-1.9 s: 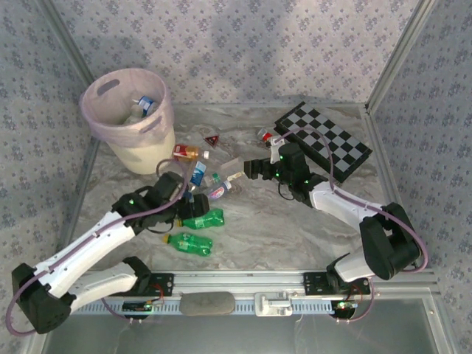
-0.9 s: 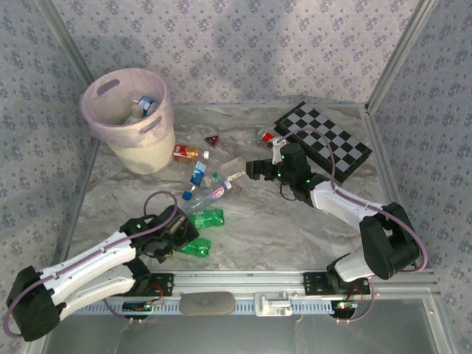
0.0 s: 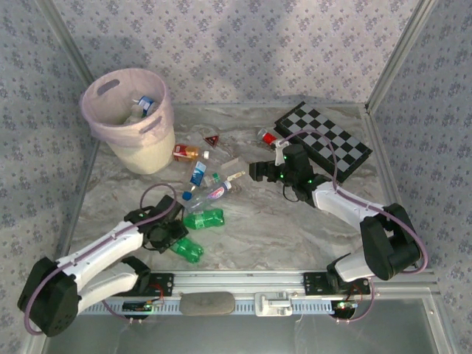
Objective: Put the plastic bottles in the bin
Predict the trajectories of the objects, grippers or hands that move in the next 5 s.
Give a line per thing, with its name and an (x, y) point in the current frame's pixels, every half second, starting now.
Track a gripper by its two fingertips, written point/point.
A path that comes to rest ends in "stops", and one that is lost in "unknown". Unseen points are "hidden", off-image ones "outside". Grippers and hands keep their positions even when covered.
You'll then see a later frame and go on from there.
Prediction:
green soda bottle with yellow cap: (182, 247) (179, 190) (185, 128) (154, 90) (130, 100) (138, 109) (145, 109) stops
robot's left gripper: (169, 243)/(182, 234) (156, 180)/(170, 172) (185, 111)/(200, 109) (133, 65)/(152, 65) (110, 87)/(128, 88) (108, 94)/(138, 94) (141, 82)/(173, 87) (192, 153)/(218, 161) (197, 191)/(221, 199) (192, 214)/(215, 222) (193, 221)/(215, 229)
robot's right gripper: (252, 166)/(274, 163) (252, 167)/(274, 164) (252, 166)/(274, 164) (253, 167)/(273, 167) (253, 168)/(273, 168) (253, 168)/(273, 168) (252, 167)/(272, 168) stops

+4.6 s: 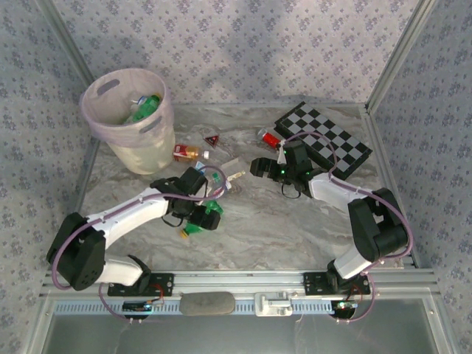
green soda bottle with yellow cap: (204, 218) (209, 223) (207, 223) (210, 199) (194, 146) (161, 94) (133, 88) (123, 107) (117, 116) stops
robot's left gripper: (191, 216)/(214, 223) (194, 221)/(215, 229) (202, 223)/(213, 226) (204, 210)/(215, 213) (195, 154)/(207, 155) (155, 86)/(168, 86) (119, 84)/(132, 82) (113, 95)/(137, 93) (118, 93)/(149, 88) (175, 140)/(200, 138) (173, 152)/(197, 149)
robot's right gripper: (253, 167)/(273, 172) (253, 167)/(273, 172) (253, 166)/(273, 171) (254, 165)/(274, 170) (253, 167)/(270, 172) (245, 168)/(260, 172) (243, 170)/(257, 173) (242, 173)/(258, 177) (241, 167)/(260, 174) (229, 164)/(247, 176) (228, 161)/(243, 175)

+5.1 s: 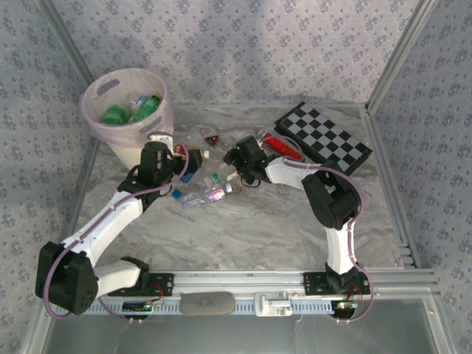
clear square bottle with green neck label: (225, 172) (235, 167) (253, 171) (265, 176) (267, 177) (262, 172) (256, 169) (250, 166) (227, 141) (193, 101) (159, 97)
robot's left gripper: (172, 156)/(197, 153) (171, 158)/(196, 154) (175, 161)/(198, 157) (177, 162)/(200, 158) (178, 163)/(201, 158) (213, 171)/(232, 171) (233, 167)/(251, 169) (243, 165)/(255, 165) (232, 158)/(241, 158) (184, 97)/(197, 99) (125, 78)/(140, 79)
robot's right gripper: (229, 160)/(243, 173) (240, 157)/(252, 168) (264, 162)/(280, 172) (262, 165)/(280, 175) (264, 164)/(277, 172) (251, 148)/(262, 155) (242, 145)/(252, 152) (240, 145)/(249, 152) (247, 134)/(261, 147) (259, 139)/(275, 150) (259, 147)/(277, 156)

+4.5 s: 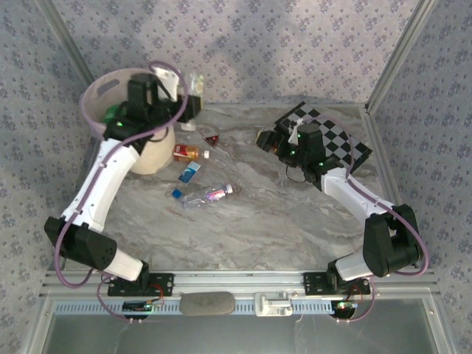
clear square bottle with green neck label: (193, 101) (159, 97) (129, 97) (125, 103) (125, 103) (125, 103) (125, 103) (125, 103) (125, 103) hidden (125, 103)
clear bottle with pink label: (207, 195) (207, 195) (207, 195) (207, 195) (207, 195) (207, 195) (209, 191) (211, 185) (211, 167) (174, 109) (131, 79)
robot's left gripper: (185, 98)/(198, 100) (126, 78)/(141, 78) (112, 89)/(142, 90) (143, 83)/(174, 88) (199, 147)/(223, 156) (196, 181)/(219, 188) (198, 195)/(220, 202) (205, 203)/(217, 208) (206, 172)/(218, 175) (174, 116)/(187, 117) (118, 79)/(133, 79)
robot's right gripper: (259, 139)/(275, 149) (259, 147)/(277, 156) (260, 149)/(279, 157) (258, 152)/(276, 160) (258, 158)/(276, 165) (260, 166)/(278, 175) (254, 167)/(272, 176) (254, 167)/(272, 176) (256, 166)/(273, 176) (255, 162)/(270, 171) (253, 161)/(268, 169)

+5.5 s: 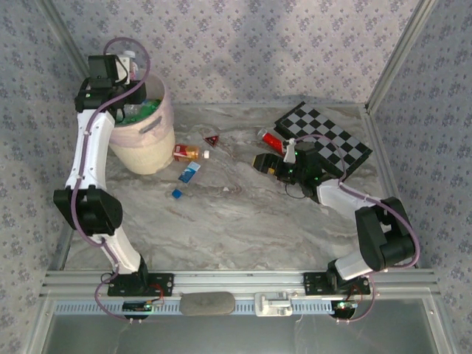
clear bottle with pink label: (131, 83) (136, 100) (136, 100) (136, 100) (136, 100) (136, 100) (136, 100) (136, 100) hidden (136, 100) (136, 100)
clear bottle with blue cap and label: (187, 176) (187, 176) (187, 176) (187, 176) (187, 176) (188, 176) (188, 174) (175, 154) (144, 114) (117, 94) (102, 93)
robot's left gripper: (124, 90)/(139, 89) (119, 95)/(148, 93) (138, 103)/(167, 101) (177, 156)/(202, 158) (176, 173)/(200, 173) (179, 176)/(199, 178) (184, 176)/(196, 178) (183, 157)/(196, 158) (154, 107)/(169, 107) (105, 89)/(121, 86) (97, 97)/(111, 92)
robot's right gripper: (254, 162)/(270, 169) (254, 162)/(270, 170) (250, 164)/(266, 171) (244, 163)/(260, 170) (237, 162)/(253, 171) (236, 163)/(252, 172) (236, 162)/(252, 171) (237, 163)/(252, 172) (241, 163)/(259, 169) (245, 166)/(264, 170) (247, 164)/(267, 168)

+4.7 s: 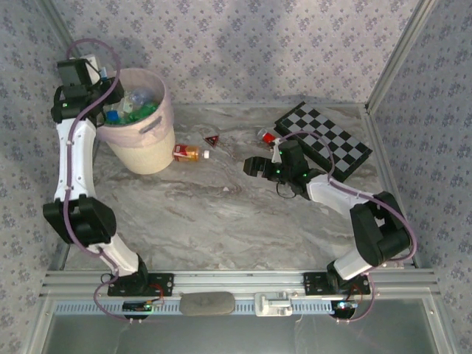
clear bottle with blue cap and label: (106, 91) (99, 94) (98, 108) stops
amber tea bottle with red label: (190, 153) (190, 153) (190, 153) (190, 153) (190, 153) (190, 153) (190, 158) (188, 170) (187, 163) (183, 143) (157, 97)
robot's left gripper: (100, 90)/(115, 86) (93, 99)/(115, 91) (105, 88)/(134, 79) (176, 100)/(205, 101) (200, 122)/(223, 133) (186, 132)/(206, 143) (184, 146)/(204, 156) (180, 165)/(201, 173) (185, 171)/(196, 174) (183, 143)/(195, 146) (149, 87)/(165, 88)
robot's right gripper: (246, 165)/(265, 169) (248, 164)/(267, 168) (248, 165)/(269, 169) (250, 167)/(270, 171) (252, 167)/(273, 170) (254, 167)/(274, 170) (254, 167)/(275, 170) (254, 167)/(275, 170) (254, 167)/(275, 170) (249, 165)/(269, 167) (239, 168)/(257, 169)

